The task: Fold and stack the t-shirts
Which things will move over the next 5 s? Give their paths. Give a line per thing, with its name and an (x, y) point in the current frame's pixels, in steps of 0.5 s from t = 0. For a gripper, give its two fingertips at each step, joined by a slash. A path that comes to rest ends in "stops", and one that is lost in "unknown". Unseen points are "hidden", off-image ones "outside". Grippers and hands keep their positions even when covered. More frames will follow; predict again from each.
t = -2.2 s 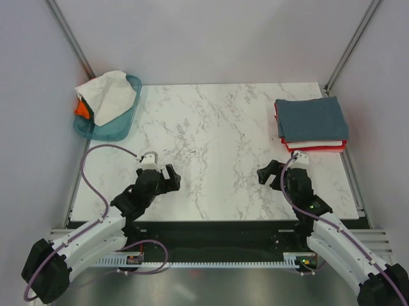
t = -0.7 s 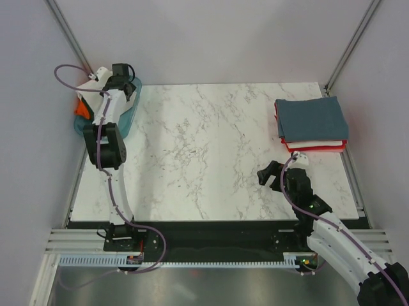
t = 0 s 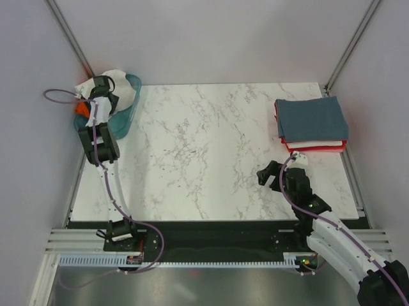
cream t-shirt with green sleeves: (107, 95) (106, 89) (120, 44) (157, 58) (201, 133) (220, 165) (220, 165) (219, 165) (219, 163) (224, 154) (236, 143)
robot's left gripper: (113, 112)/(116, 104) (117, 102)/(117, 102) (114, 31)/(114, 31) (180, 39)/(180, 39) (196, 146)/(209, 133) (191, 159)/(207, 155) (184, 163)/(201, 160) (173, 137)/(184, 132) (176, 145)/(188, 140) (166, 155)/(180, 148) (178, 170)/(196, 167)
robot's right gripper: (257, 173)/(275, 177) (257, 173)/(274, 177) (257, 174)/(274, 178) (257, 173)/(274, 177) (258, 171)/(275, 175) (251, 173)/(262, 174) (245, 178)/(252, 179) (243, 164)/(243, 164) (241, 162)/(241, 162) (235, 120)/(235, 120) (268, 85)/(281, 96)

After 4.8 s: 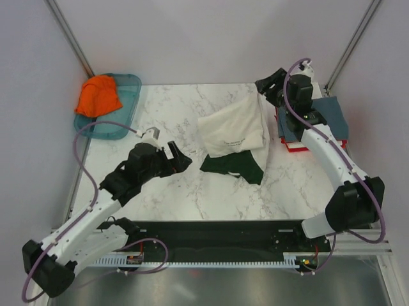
cream t-shirt with green sleeves: (235, 139) (238, 148) (238, 148) (236, 149) (234, 151) (227, 151) (212, 141) (201, 127) (198, 132) (193, 142) (182, 148)
robot's left gripper: (172, 164)/(190, 160) (187, 171)/(204, 168) (203, 165)/(213, 163) (205, 168)/(205, 168) (204, 169)/(204, 169) (197, 167)/(197, 167) (170, 140)/(170, 140) (129, 103)/(129, 103) (126, 121)/(126, 121) (105, 107)/(105, 107) (45, 123)/(45, 123)
robot's right gripper: (258, 82)/(267, 90) (255, 107)/(264, 110) (242, 128)/(252, 129) (220, 150)/(228, 150) (203, 153)/(212, 151) (211, 149)/(211, 149) (255, 105)/(255, 105) (294, 90)/(294, 90) (292, 107)/(292, 107) (297, 101)/(297, 101) (335, 113)/(335, 113)

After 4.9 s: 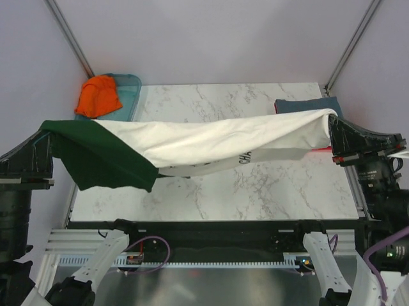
cream t-shirt with green sleeves: (179, 146) (203, 166) (206, 158) (208, 153) stops
robot's left gripper: (47, 124)/(47, 124) (125, 82)/(125, 82) (148, 114)/(148, 114) (154, 95)/(158, 93) (144, 110)/(163, 101) (145, 151)/(162, 139) (144, 162)/(160, 150) (156, 174)/(171, 164) (159, 189)/(174, 178) (160, 183)/(174, 173) (161, 168)/(174, 158)
robot's right gripper: (332, 112)/(332, 112) (298, 103)/(298, 103) (272, 116)/(272, 116) (262, 90)/(269, 96) (247, 114)/(255, 117) (270, 129)/(281, 139) (275, 134)/(282, 140) (282, 148)/(292, 156) (285, 166)/(291, 171) (287, 165)/(292, 170) (290, 167)/(290, 167)

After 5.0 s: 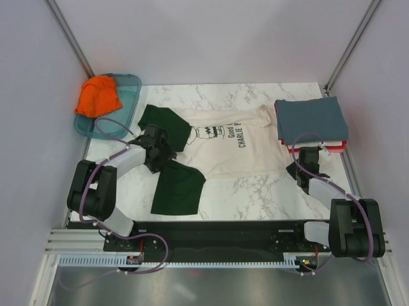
cream t-shirt with green sleeves: (207, 150) (207, 150) (207, 150) (207, 150) (207, 150) (208, 148) (207, 135) (197, 107) (193, 106) (195, 142) (204, 115)
robot's left gripper: (161, 168)/(174, 158) (152, 184)/(166, 174) (153, 206)/(161, 199) (153, 213)/(163, 204) (158, 208)/(160, 206) (158, 199)/(158, 199) (155, 143)/(155, 143) (132, 74)/(132, 74) (50, 41)/(50, 41) (67, 8)/(67, 8) (127, 19)/(127, 19)
robot's right gripper: (290, 167)/(290, 167) (290, 167)/(290, 167) (290, 168)/(290, 168) (290, 168)/(290, 168) (290, 168)/(290, 168) (289, 168)/(289, 168) (276, 143)/(276, 143) (273, 80)/(273, 80) (331, 65)/(331, 65) (319, 54)/(319, 54) (287, 44)/(287, 44)

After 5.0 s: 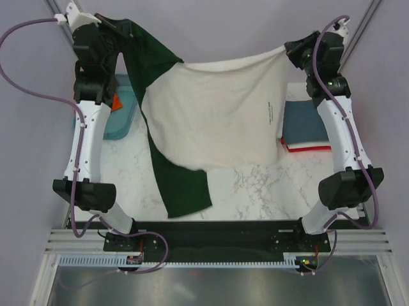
cream t-shirt with green sleeves: (204, 115) (185, 36) (195, 69) (204, 104) (205, 122) (206, 132) (206, 138) (206, 133) (206, 130) (206, 127) (206, 126)
robot's left gripper: (127, 19)/(127, 19) outside (148, 76)/(148, 76) (141, 100)/(141, 100) (148, 145)/(148, 145) (143, 170)/(143, 170) (138, 171)/(138, 171) (142, 145)/(142, 145) (144, 127)/(144, 127) (143, 116)/(143, 116) (147, 111)/(147, 111)
robot's right gripper: (288, 43)/(288, 43) (298, 21)/(298, 21) (273, 101)/(273, 101) (269, 123)/(269, 123) (274, 148)/(274, 148) (277, 165)/(277, 165) (277, 169)/(277, 169) (275, 153)/(275, 153) (277, 144)/(277, 144) (276, 139)/(276, 139) (275, 133)/(275, 133)

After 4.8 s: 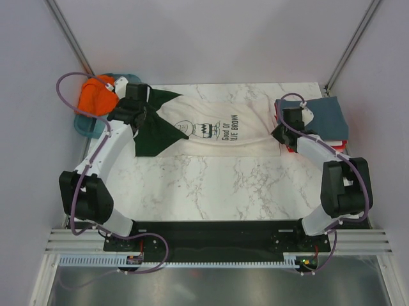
cream t-shirt with green sleeves: (206, 126) (206, 125) (206, 124) (206, 124) (206, 124) (206, 124) (206, 124) (207, 124) (210, 124) (213, 124) (214, 124)
stack of folded shirts with blue-grey top: (311, 124) (311, 124) (311, 124) (311, 124) (311, 124) (311, 124) (311, 124) (313, 124) (319, 124) (324, 124) (327, 124)
robot's left gripper: (146, 111)/(146, 111) (149, 105)/(149, 105) (150, 103)/(150, 103) (152, 98)/(152, 98) (155, 102)/(157, 101) (151, 102)/(166, 90) (140, 135)/(154, 120) (142, 145)/(155, 131) (143, 144)/(156, 130) (145, 146)/(157, 132) (148, 155)/(157, 143)
robot's right gripper: (275, 134)/(275, 134) (275, 128)/(275, 128) (274, 127)/(274, 127) (275, 126)/(275, 126) (273, 123)/(276, 126) (272, 117)/(279, 124) (264, 137)/(270, 143) (262, 121)/(264, 122) (274, 130)/(275, 130) (279, 127)/(283, 130) (271, 115)/(276, 119)

